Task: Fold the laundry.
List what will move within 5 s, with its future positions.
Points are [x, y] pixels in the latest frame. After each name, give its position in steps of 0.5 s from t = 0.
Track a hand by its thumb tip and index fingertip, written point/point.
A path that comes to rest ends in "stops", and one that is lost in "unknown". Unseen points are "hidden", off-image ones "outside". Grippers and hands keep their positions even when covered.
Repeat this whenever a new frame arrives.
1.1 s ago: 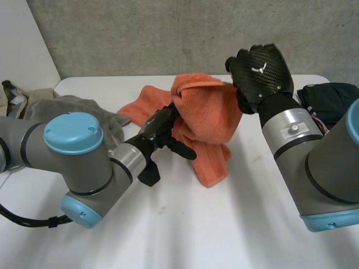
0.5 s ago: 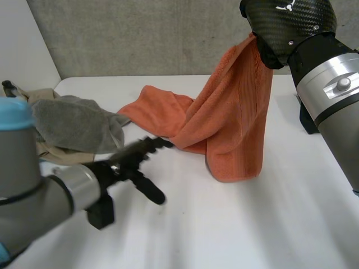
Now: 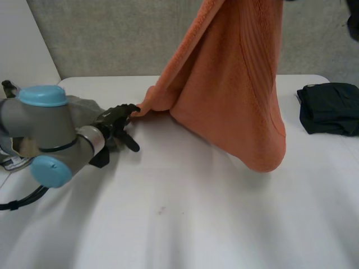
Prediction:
orange towel: [227, 84] [229, 98] [247, 95] [250, 98] [234, 134] [213, 64] [202, 121] [209, 149] [210, 132] [214, 139] [216, 143]
left robot hand: [137, 149]/[139, 109] [151, 145]/[150, 105] [136, 154]/[137, 114] [136, 131]/[135, 120] [85, 98]/[84, 86] outside [98, 135]/[102, 125] [92, 167]/[101, 155] [96, 110]/[101, 100] [100, 155]/[105, 143] [102, 182]/[107, 169]
right robot hand: outside outside outside outside [335, 66]/[329, 55] outside [317, 118]/[310, 110] [350, 147]/[341, 140] [342, 87]/[335, 77] outside outside

